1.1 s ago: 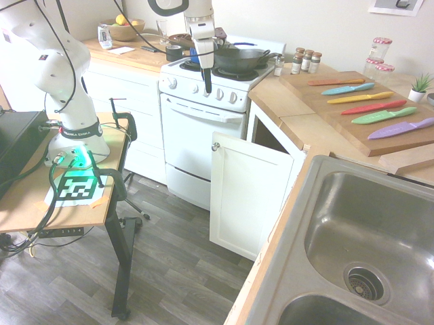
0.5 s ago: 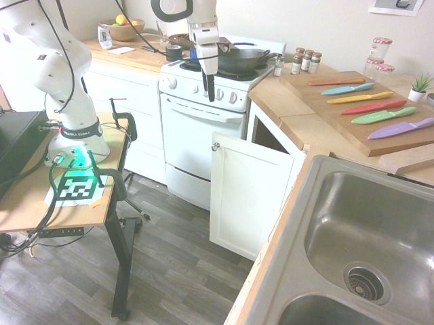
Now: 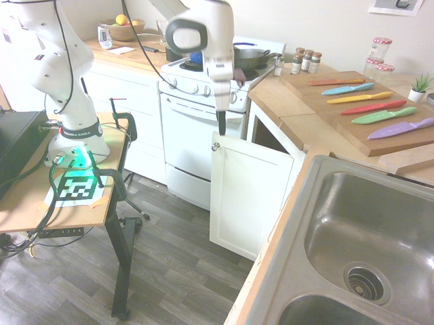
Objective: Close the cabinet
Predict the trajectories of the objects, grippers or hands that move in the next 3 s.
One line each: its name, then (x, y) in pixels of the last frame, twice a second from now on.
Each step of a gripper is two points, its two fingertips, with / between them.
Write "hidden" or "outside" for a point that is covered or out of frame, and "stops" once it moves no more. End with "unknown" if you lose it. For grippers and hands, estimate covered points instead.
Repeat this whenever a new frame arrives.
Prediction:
gripper: (222, 130)/(220, 120) (231, 162)/(229, 149) (236, 167)/(233, 153) (235, 164)/(232, 152) (233, 161)/(232, 156) (232, 156)/(232, 156) (231, 147)/(231, 147)

